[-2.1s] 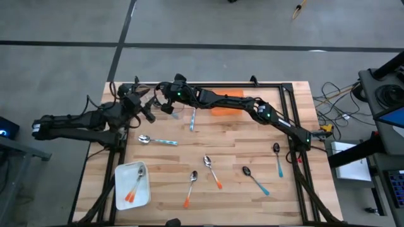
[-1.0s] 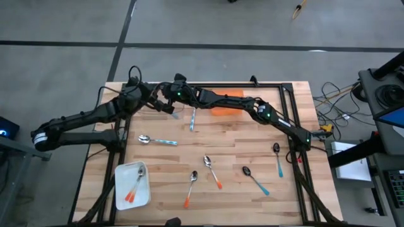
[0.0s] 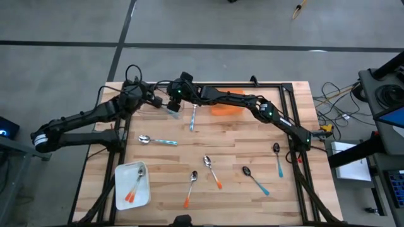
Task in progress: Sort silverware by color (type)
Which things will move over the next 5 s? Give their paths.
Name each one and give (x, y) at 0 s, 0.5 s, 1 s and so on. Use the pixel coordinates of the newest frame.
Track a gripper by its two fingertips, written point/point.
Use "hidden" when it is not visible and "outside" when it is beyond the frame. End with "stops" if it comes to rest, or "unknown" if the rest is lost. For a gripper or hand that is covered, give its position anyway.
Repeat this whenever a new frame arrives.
black spoon with blue handle: (158, 93) (158, 93) (159, 94) (159, 95) (160, 95) (160, 96) (159, 98) (162, 102) (165, 105) (165, 107) (162, 110)
robot's left gripper: (154, 85)/(154, 85) (152, 86)/(152, 86) (154, 89)/(154, 89) (154, 89)/(154, 89) (154, 89)/(154, 89) (153, 90)/(153, 90) (154, 93)/(154, 93) stops
robot's right gripper: (170, 91)/(173, 85) (169, 94)/(171, 88) (171, 101)/(172, 96) (177, 112)/(176, 107) (186, 113)/(185, 109) (192, 112)/(192, 109) stops

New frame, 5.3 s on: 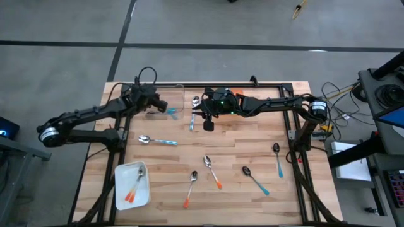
robot's left gripper: (159, 95)/(159, 95) (159, 93)/(160, 94) (162, 104)/(162, 105) (160, 102)/(160, 103) (161, 101)/(161, 102) (163, 103)/(164, 103) (163, 104)/(164, 104) (167, 98)/(168, 98) (176, 95)/(177, 96) (181, 103)/(181, 104) (176, 113)/(177, 114)

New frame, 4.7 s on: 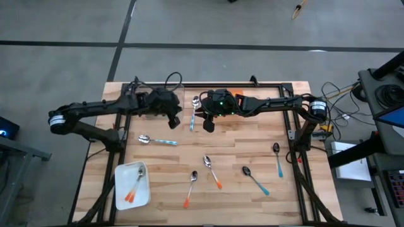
robot's left gripper: (181, 109)/(181, 110) (173, 114)/(174, 115) (172, 109)/(172, 109) (172, 109)/(172, 110) (175, 107)/(176, 108) stops
robot's right gripper: (195, 114)/(195, 112) (196, 116)/(196, 114) (199, 119)/(200, 117) (199, 122)/(199, 120) (199, 109)/(200, 107) (198, 105)/(200, 103) (207, 121)/(209, 120) (205, 132)/(207, 131) (221, 147)/(222, 146) (241, 137)/(242, 135) (249, 160)/(250, 158)

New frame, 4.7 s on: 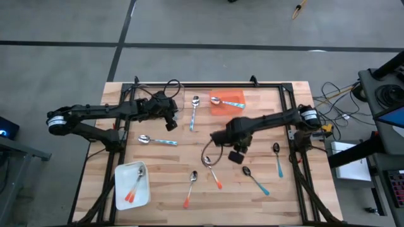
black spoon with blue handle: (256, 180) (256, 180) (256, 180) (256, 180) (256, 180) (256, 179) (254, 177) (248, 172) (242, 166) (230, 160) (216, 139)
robot's left gripper: (177, 109)/(177, 110) (177, 109)/(178, 110) (178, 109)/(178, 109) (180, 107)/(180, 108) (180, 107)/(181, 107) (180, 106)/(181, 107) (181, 106)/(181, 107) (181, 106)/(182, 106) (182, 105)/(182, 106) (185, 116)/(186, 117) (177, 114)/(177, 115)
robot's right gripper: (244, 148)/(245, 146) (251, 161)/(252, 159) (253, 166)/(254, 164) (257, 181)/(262, 176) (256, 186)/(260, 181) (256, 182)/(258, 179) (255, 180)/(255, 180) (248, 174)/(248, 173) (241, 168)/(241, 168) (227, 164)/(227, 164) (215, 143)/(215, 143)

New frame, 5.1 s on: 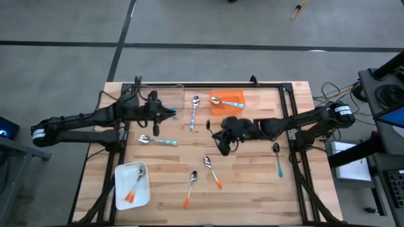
black spoon with blue handle: (213, 134) (207, 124) (201, 114) (196, 106) (195, 106) (194, 105) (193, 104) (191, 102) (195, 99) stops
robot's left gripper: (175, 113)/(176, 114) (174, 112)/(174, 113) (177, 111)/(177, 112) (176, 107)/(176, 108) (176, 107)/(177, 108) (177, 108)/(178, 109) (177, 102)/(177, 103) (176, 99)/(177, 100) (172, 91)/(176, 97) (179, 93)/(183, 100) (183, 90)/(188, 97)
robot's right gripper: (212, 136)/(212, 136) (198, 106)/(198, 106) (193, 99)/(193, 99) (190, 100)/(190, 100) (187, 99)/(187, 99) (186, 99)/(186, 99) (187, 98)/(187, 98) (186, 98)/(186, 98) (195, 97)/(195, 97) stops

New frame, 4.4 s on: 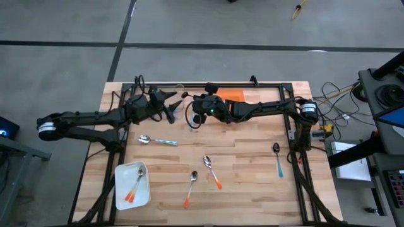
black spoon with blue handle: (198, 98) (197, 98) (197, 99) (196, 99) (175, 93) (162, 94) (156, 95) (158, 96) (161, 97) stops
robot's left gripper: (178, 93)/(182, 100) (182, 91)/(187, 97) (186, 92)/(190, 96) (187, 92)/(187, 92) (173, 87)/(173, 87) (150, 89)/(150, 89) (155, 91)/(155, 92) (157, 93)/(157, 93) (160, 93)/(160, 93) (162, 91)/(163, 91) (162, 91)/(163, 91)

